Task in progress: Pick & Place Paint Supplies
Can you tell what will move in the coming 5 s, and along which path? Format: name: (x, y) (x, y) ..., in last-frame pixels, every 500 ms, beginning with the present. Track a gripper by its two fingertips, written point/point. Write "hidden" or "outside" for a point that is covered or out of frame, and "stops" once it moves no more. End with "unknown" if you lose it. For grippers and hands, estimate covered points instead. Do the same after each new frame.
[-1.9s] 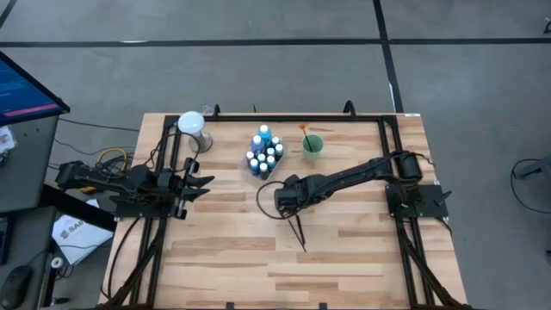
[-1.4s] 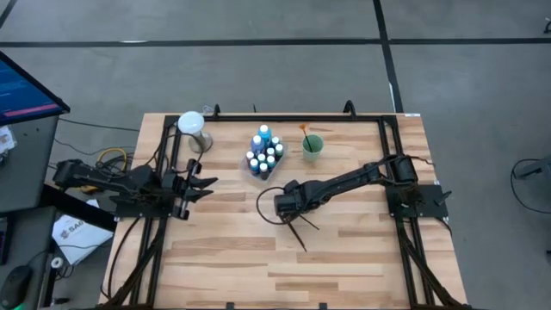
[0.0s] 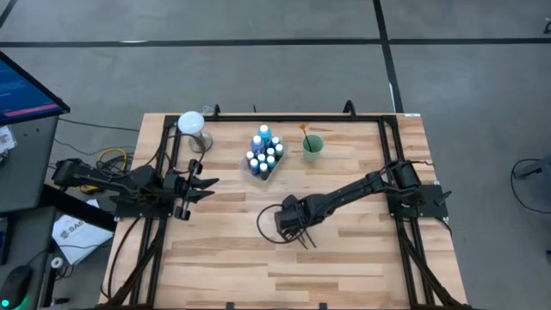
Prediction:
black paintbrush: (303, 230) (303, 230) (303, 229) (303, 229) (305, 228) (308, 227) (310, 221) (310, 192) (311, 150) (313, 133) (313, 139)
robot's right gripper: (292, 224)/(299, 218) (293, 222)/(298, 216) (288, 213)/(297, 205) (295, 215)/(302, 208) (298, 218)/(306, 212) (302, 218)/(306, 216) (305, 213)/(306, 213) (302, 183)/(302, 183) (305, 116)/(305, 116) (308, 119)/(308, 119) (312, 136)/(317, 132)

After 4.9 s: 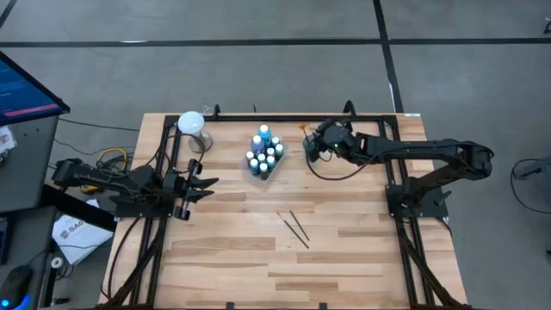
short black paintbrush: (300, 226) (300, 226) (300, 226) (300, 226) (301, 224) (303, 202) (301, 156) (306, 133) (310, 132) (311, 137) (313, 140)
robot's right gripper: (312, 133)/(314, 131) (298, 164)/(308, 156) (288, 207)/(298, 199) (284, 212)/(293, 204) (293, 210)/(293, 210) (288, 199)/(288, 199) (282, 159)/(282, 159) (300, 110)/(300, 110) (305, 119)/(305, 119) (307, 127)/(307, 127) (304, 138)/(310, 132)

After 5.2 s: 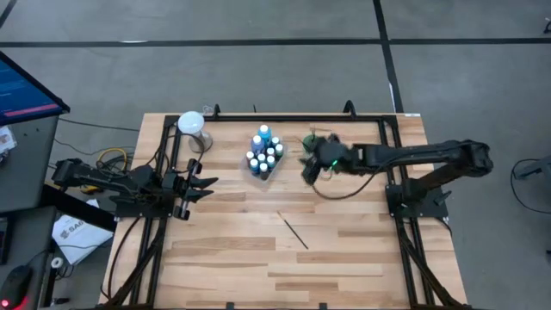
long black paintbrush: (293, 230) (293, 230) (293, 230) (294, 228) (288, 203) (302, 145) (313, 133) (312, 139) stops
robot's right gripper: (300, 156)/(305, 149) (280, 204)/(287, 195) (277, 217)/(285, 207) (285, 220)/(285, 219) (272, 194)/(272, 194) (289, 133)/(289, 133) (314, 118)/(314, 118) (315, 130)/(316, 130) (337, 138)/(338, 130) (366, 156)/(366, 152) (361, 182)/(361, 182)

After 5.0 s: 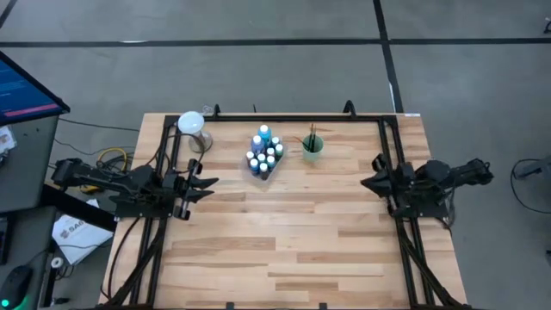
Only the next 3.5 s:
robot's right gripper: (361, 182)/(361, 182) (348, 184)/(348, 183) stops

